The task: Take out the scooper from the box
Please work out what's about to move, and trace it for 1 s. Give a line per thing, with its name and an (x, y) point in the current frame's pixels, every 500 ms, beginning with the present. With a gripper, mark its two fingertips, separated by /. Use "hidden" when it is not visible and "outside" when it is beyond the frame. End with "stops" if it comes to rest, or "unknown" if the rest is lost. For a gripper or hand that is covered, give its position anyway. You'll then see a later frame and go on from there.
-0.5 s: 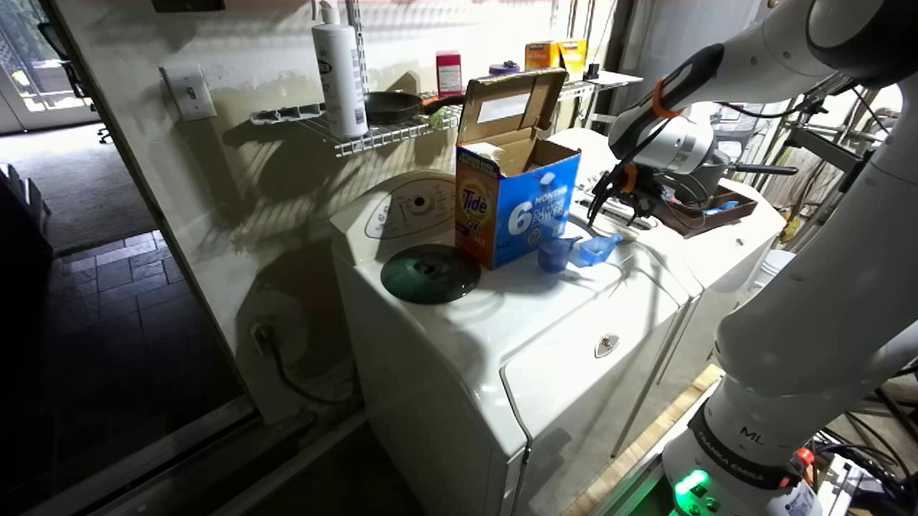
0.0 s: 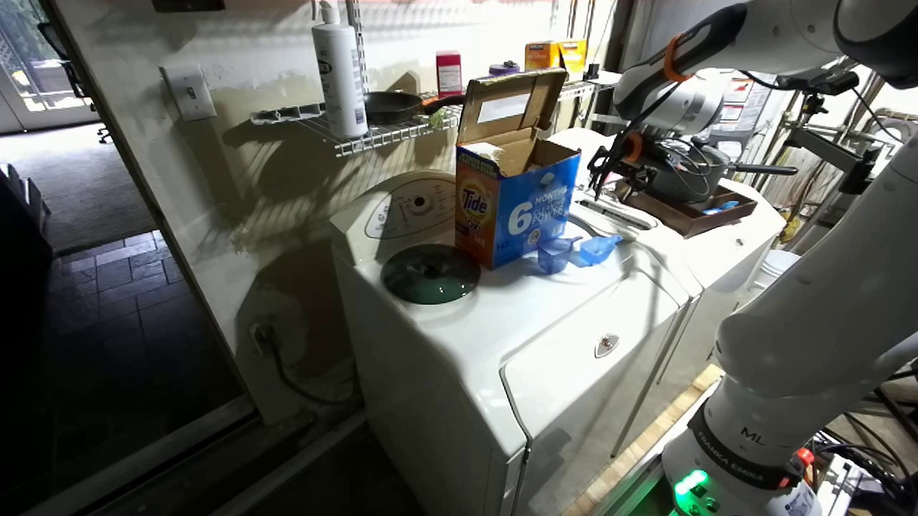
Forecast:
gripper: (623, 199)/(591, 186) (626, 177)/(592, 167) (626, 165)/(592, 160)

